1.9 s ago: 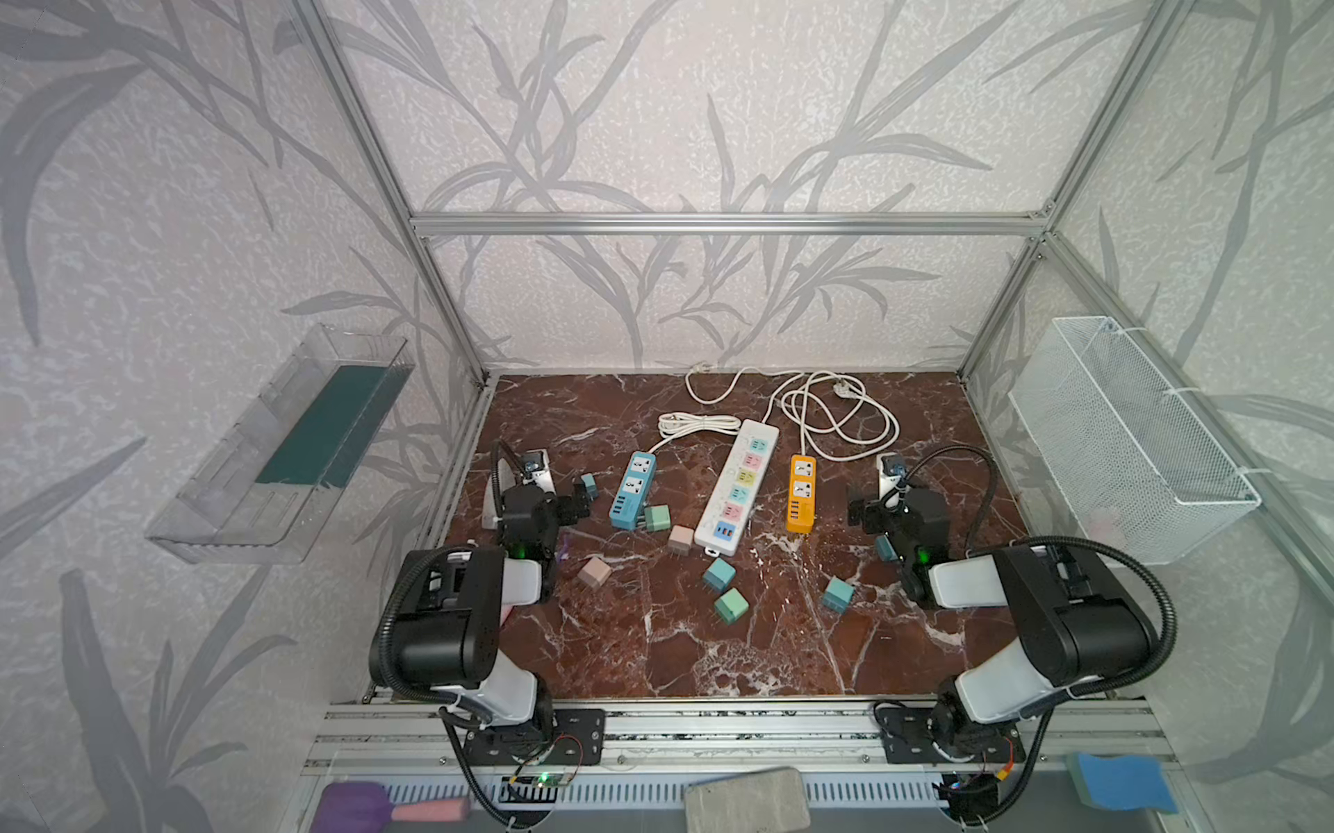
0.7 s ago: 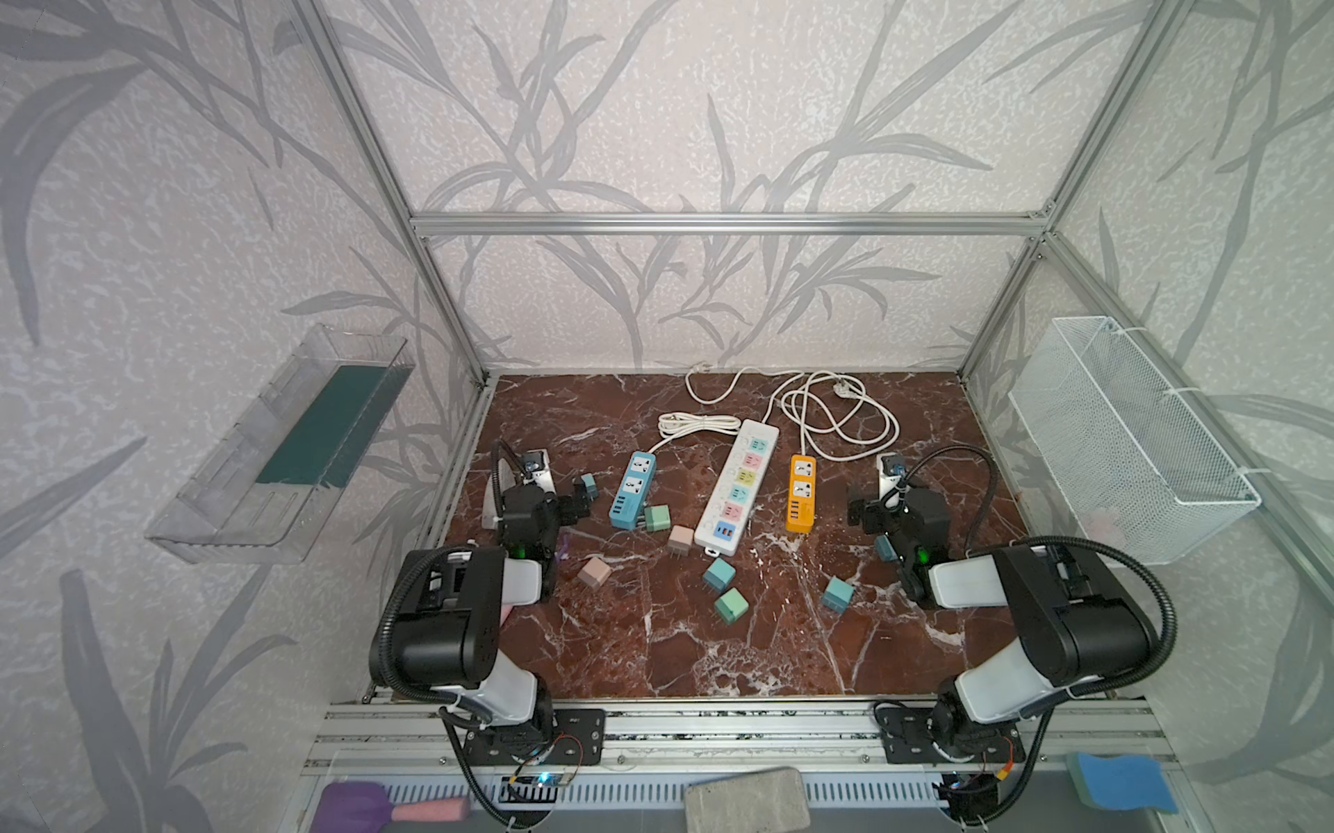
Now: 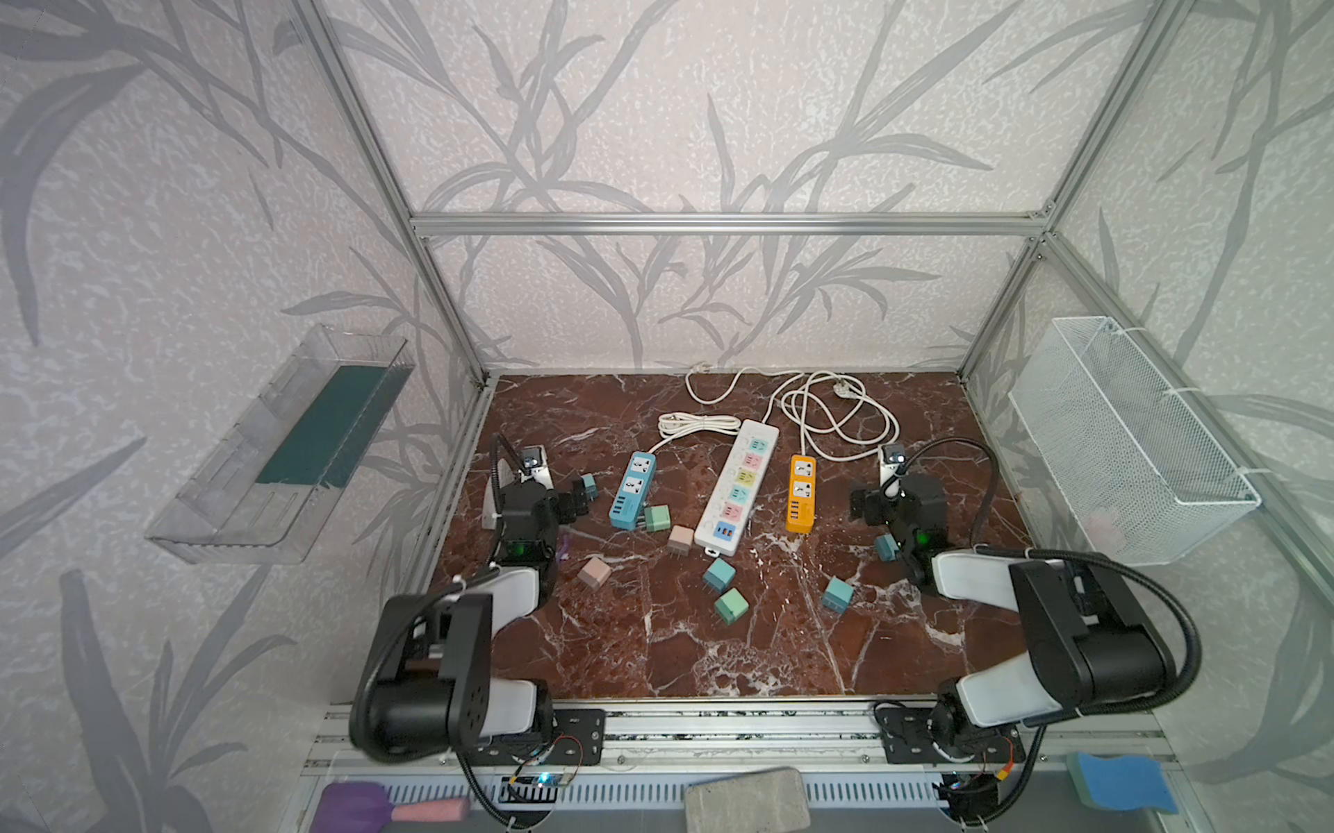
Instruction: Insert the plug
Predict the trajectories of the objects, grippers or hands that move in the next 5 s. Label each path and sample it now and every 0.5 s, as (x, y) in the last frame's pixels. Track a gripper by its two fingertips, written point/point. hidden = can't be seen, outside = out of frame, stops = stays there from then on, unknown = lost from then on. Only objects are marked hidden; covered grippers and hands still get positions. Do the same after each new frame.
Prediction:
orange power strip: (800, 494) (800, 494) (800, 494) (800, 494) (814, 506) (832, 526) (838, 533) hidden (838, 533) stops
robot's left gripper: (523, 479)/(574, 474) (466, 384)/(519, 359) (586, 378)/(622, 357) (692, 445)/(726, 436) (695, 449)/(728, 439) (696, 451)/(728, 441) (745, 472)/(778, 476) (809, 555)/(839, 578) (824, 577)/(856, 605) stops
robot's right gripper: (854, 479)/(903, 473) (869, 416)/(918, 429) (804, 487)/(854, 489) (783, 493)/(823, 493) (802, 504)/(825, 505) (816, 530)/(854, 538) (847, 515)/(888, 524) (899, 531)/(940, 551) (908, 528)/(950, 551) (914, 533)/(956, 555) (922, 523)/(965, 546)

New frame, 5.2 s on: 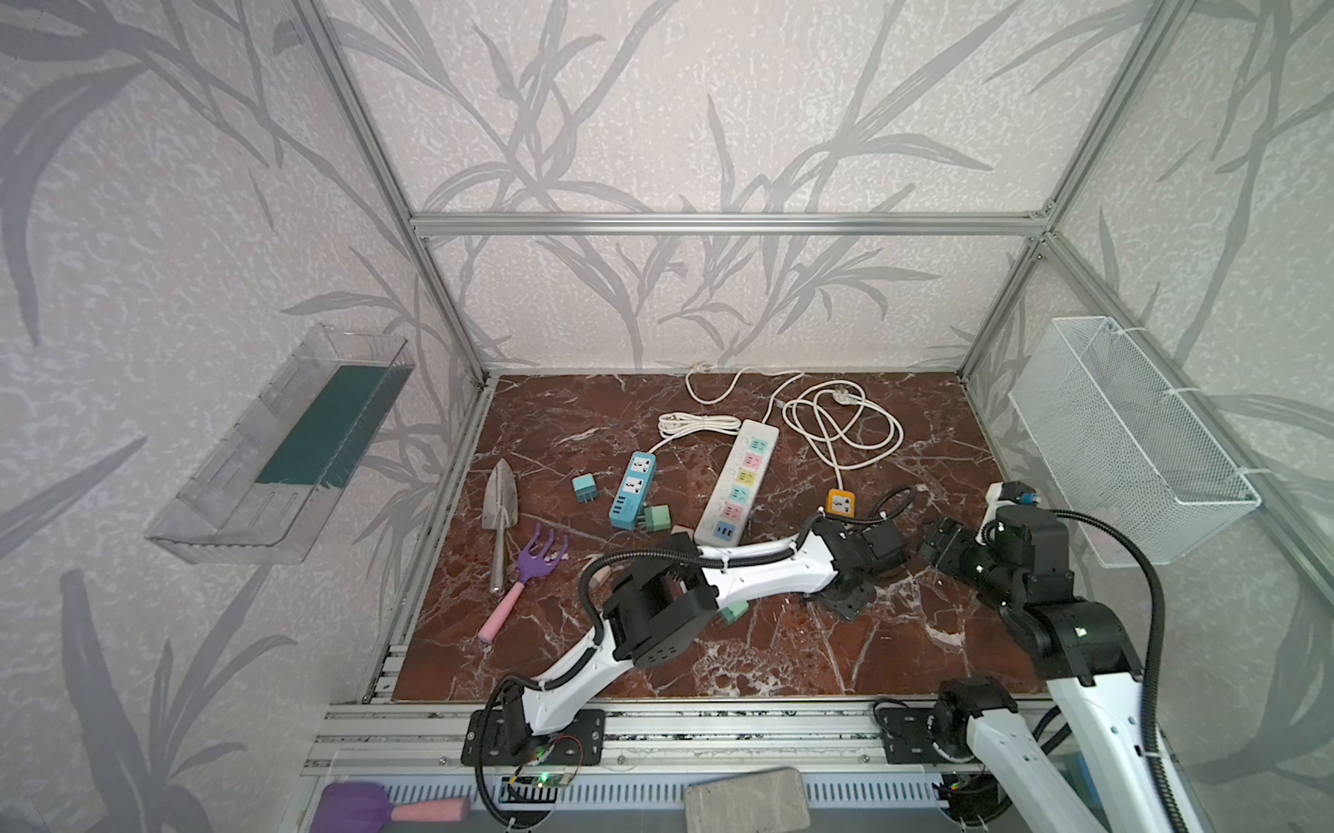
robot's left gripper: (823, 583)/(851, 605) (825, 587)/(842, 601) (790, 528)/(807, 543) (769, 533)/(779, 554) (784, 525)/(793, 548) (780, 515)/(794, 548) (700, 433)/(758, 450) (692, 465)/(747, 468) stops
robot's right gripper: (922, 524)/(965, 547) (923, 525)/(966, 547) (905, 504)/(940, 520) (854, 508)/(860, 509) (789, 534)/(808, 528) (779, 533)/(787, 531) (842, 485)/(855, 485) (861, 481)/(874, 482) (852, 489)/(864, 491) stops

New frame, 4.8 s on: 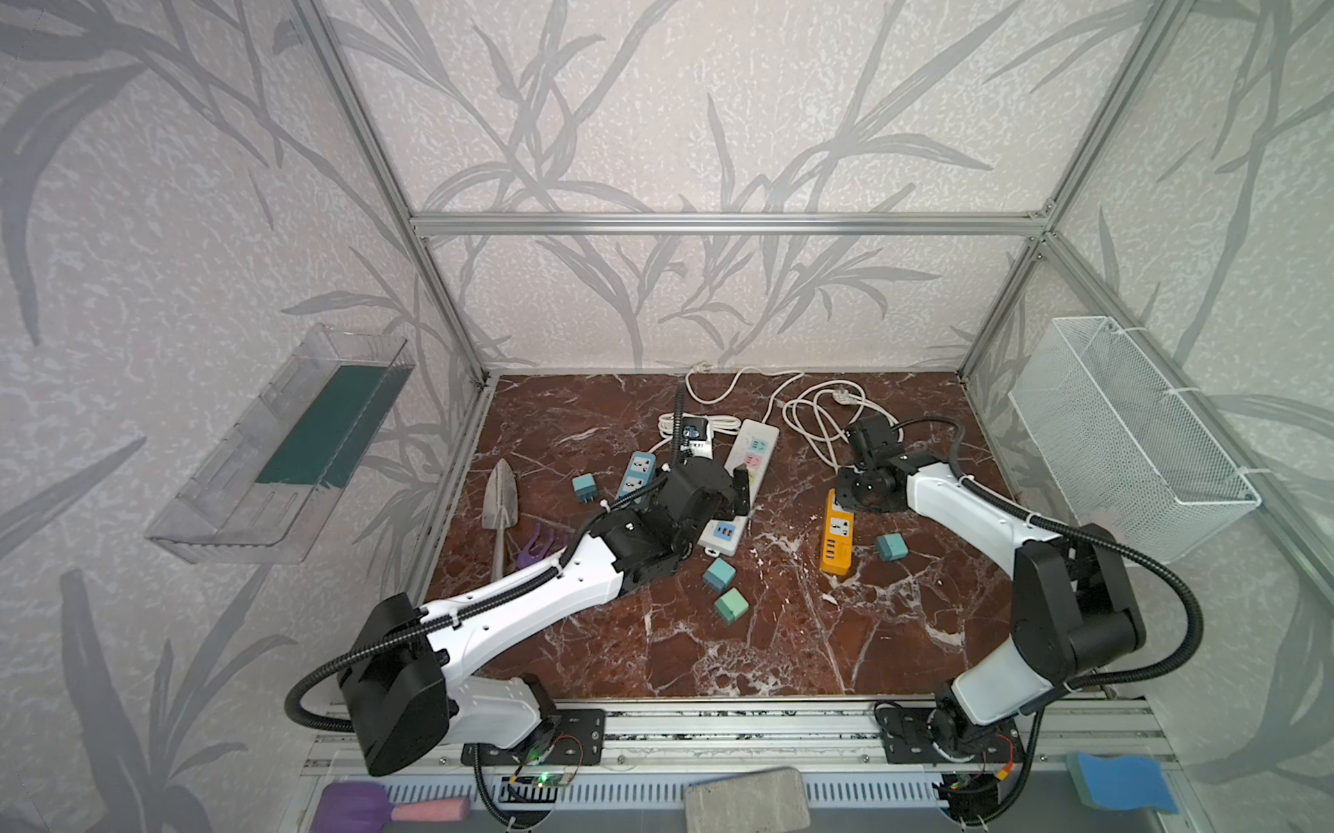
robot's left gripper: (693, 464)/(744, 468) (691, 464)/(742, 468) (691, 463)/(742, 467) (688, 463)/(741, 466) (688, 461)/(741, 465) (693, 462)/(747, 470) (710, 468)/(761, 481) (729, 479)/(773, 504) (729, 487)/(769, 512) (729, 478)/(772, 500) (733, 481)/(775, 500)
robot's right gripper: (849, 495)/(862, 497) (847, 497)/(859, 499) (847, 498)/(859, 500) (839, 504)/(868, 509) (858, 479)/(890, 484) (857, 489)/(887, 495) (869, 474)/(900, 483) (839, 518)/(871, 522) (889, 532)/(930, 550) (918, 543)/(957, 572) (903, 532)/(933, 566)

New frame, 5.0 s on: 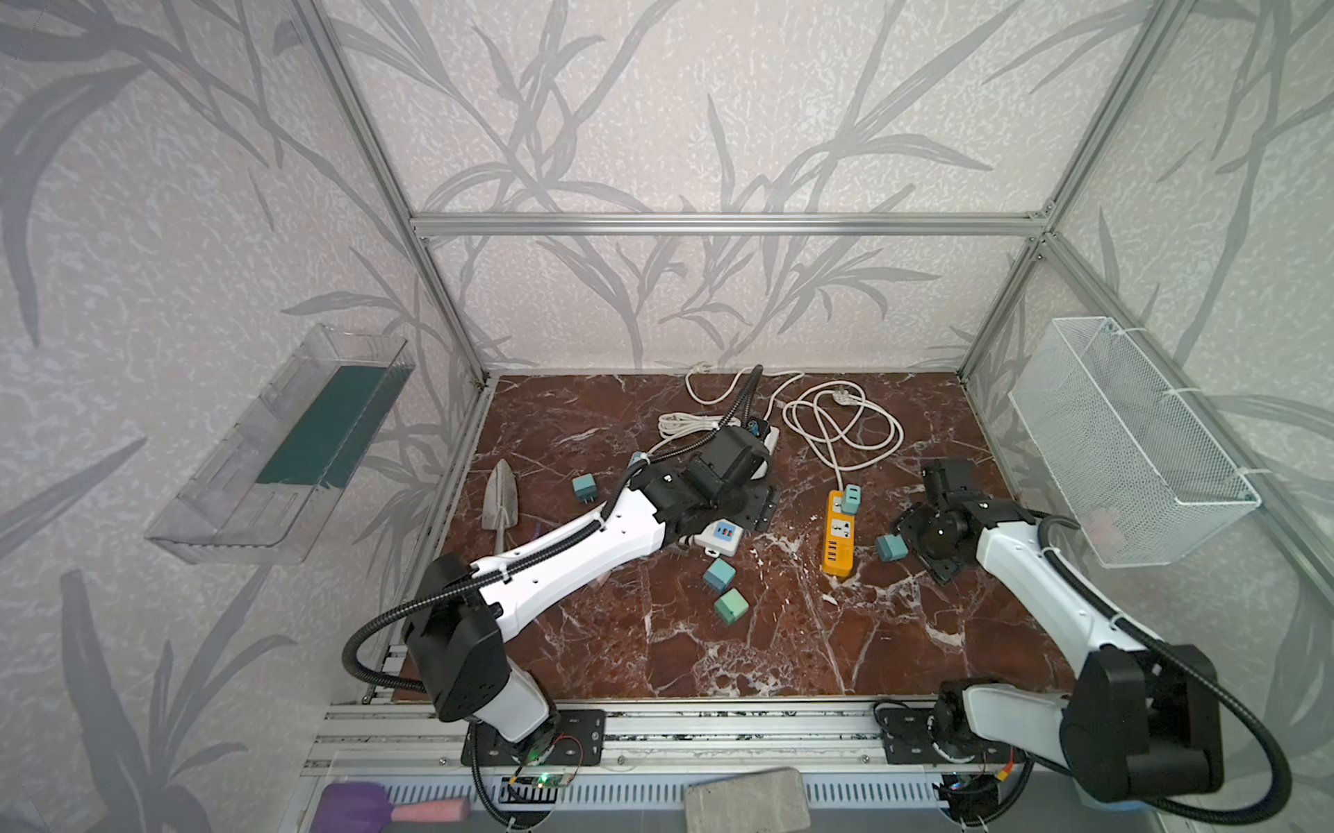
teal plug cube: (890, 546) (888, 546) (886, 546) hidden hidden hidden hidden (788, 594) hidden hidden hidden
robot's left gripper: (734, 481)/(775, 500) (735, 474)/(776, 492) (734, 473)/(774, 491) (720, 463)/(760, 478) (689, 447)/(731, 460) (687, 446)/(730, 458) (689, 445)/(733, 460) (711, 483)/(751, 503) (760, 555)/(794, 581) (774, 588)/(804, 609) (771, 584)/(793, 601)
robot's right gripper: (901, 532)/(930, 565) (881, 533)/(901, 560) (884, 533)/(897, 551) (891, 534)/(908, 551) (805, 578)/(827, 584) (788, 587)/(818, 597) (767, 590)/(801, 602) (826, 558)/(850, 568) (884, 558)/(912, 574) (890, 573)/(920, 591) (889, 580)/(919, 598)

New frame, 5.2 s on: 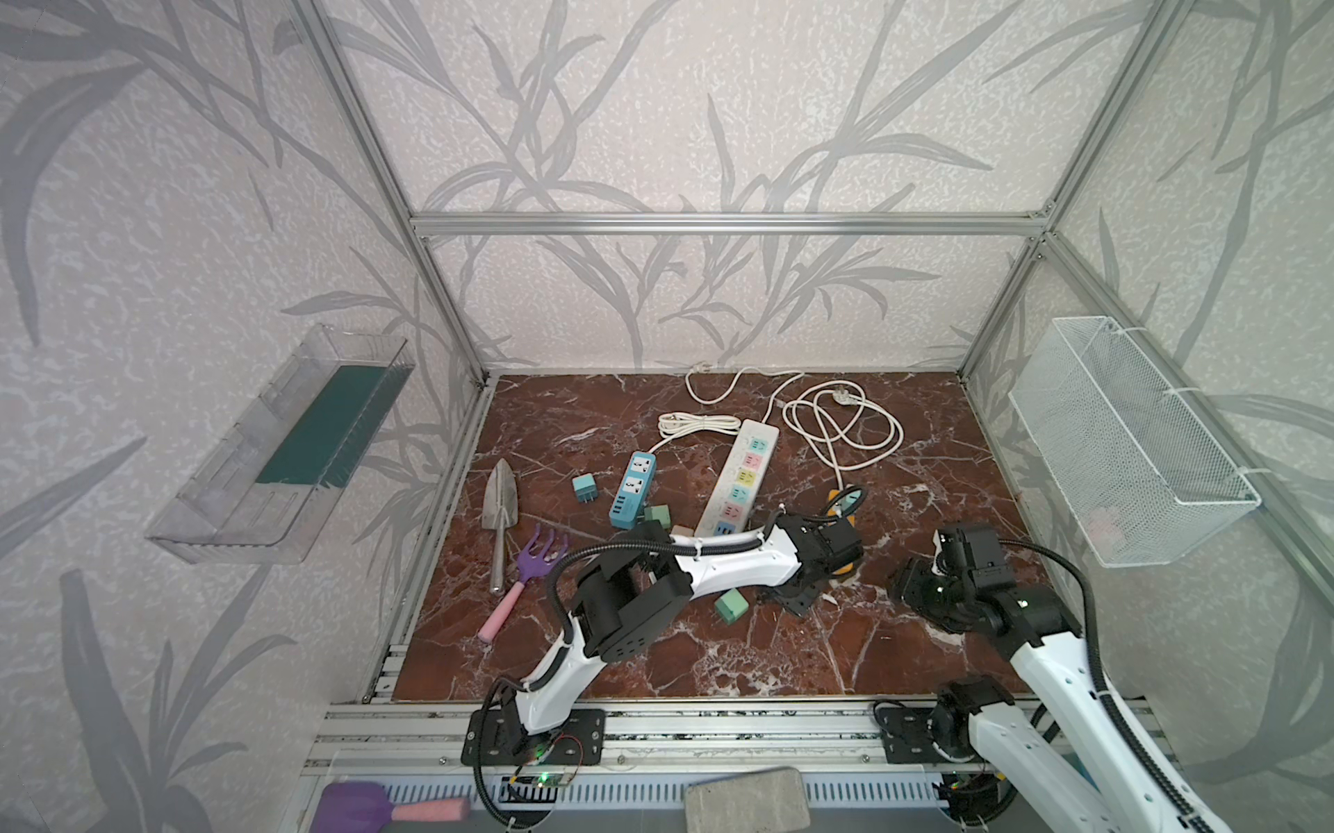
robot's left gripper: (773, 584)/(793, 600) (787, 560)/(802, 575) (786, 546)/(796, 567) (802, 550)/(811, 573) (800, 543)/(810, 568) (739, 471)/(784, 507) (711, 457)/(762, 472) stops
robot's right gripper: (887, 581)/(917, 599) (888, 576)/(917, 592) (876, 564)/(894, 571) (813, 553)/(834, 552) (797, 549)/(807, 548) (855, 517)/(868, 518) (864, 516)/(877, 519) (855, 513)/(867, 516) stops

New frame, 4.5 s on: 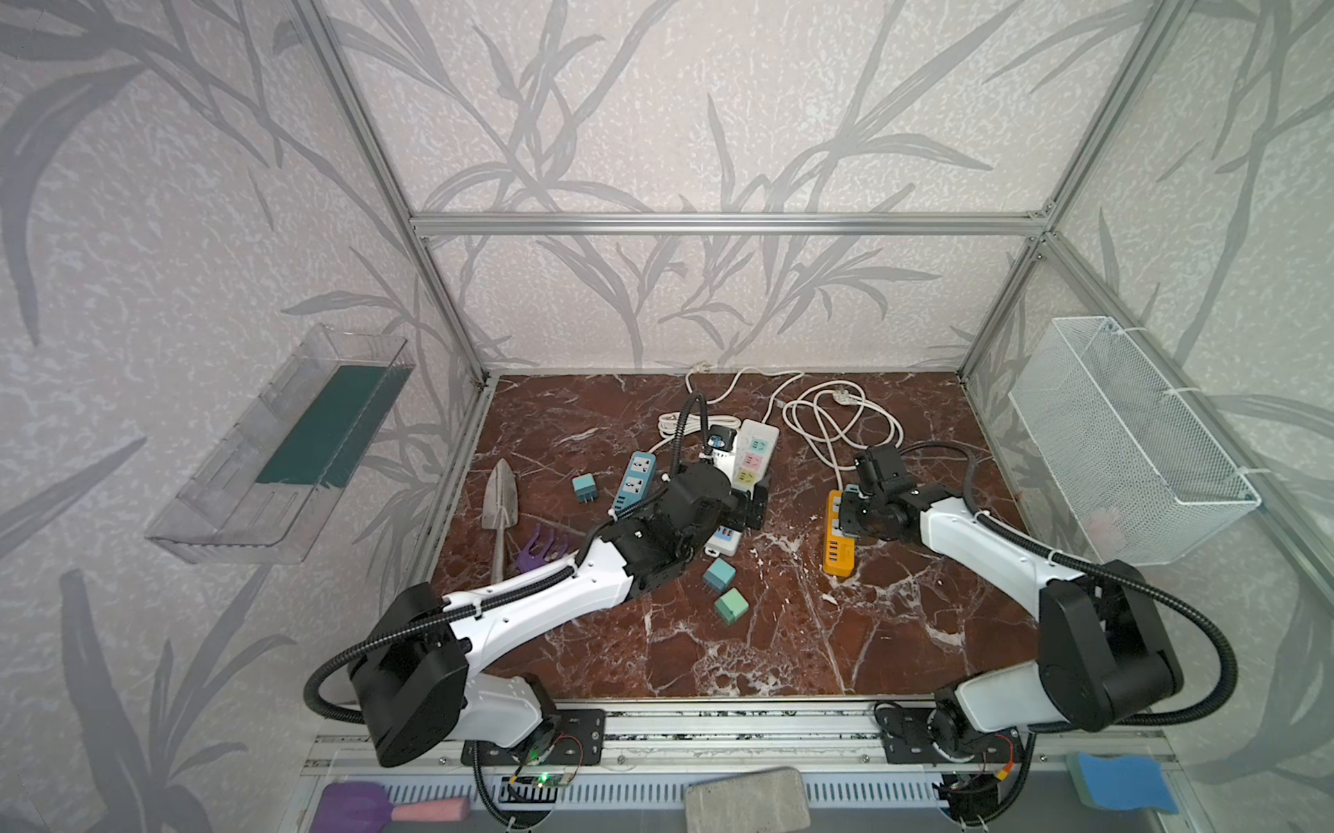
orange power strip: (840, 533) (851, 526) (863, 518) (871, 519) stops
white power strip: (736, 487) (736, 487) (736, 487) (736, 487) (736, 487) (736, 487) (736, 487) (736, 488) (743, 492) (765, 503) (773, 508)
teal plug cube: (853, 498) hidden hidden hidden (882, 487) stops
robot's left gripper: (718, 463)/(769, 480) (714, 461)/(767, 478) (714, 461)/(766, 478) (712, 460)/(765, 477) (710, 458)/(763, 474) (709, 455)/(762, 471) (696, 451)/(750, 465) (704, 454)/(750, 469) (713, 489)/(755, 506) (752, 520)/(788, 536) (746, 523)/(790, 529)
robot's right gripper: (849, 516)/(861, 518) (847, 516)/(859, 518) (866, 504)/(878, 508) (877, 506)/(898, 515) (873, 496)/(909, 510) (889, 497)/(923, 510) (902, 507)/(917, 513) (892, 473)/(939, 493) (878, 490)/(928, 508) stops

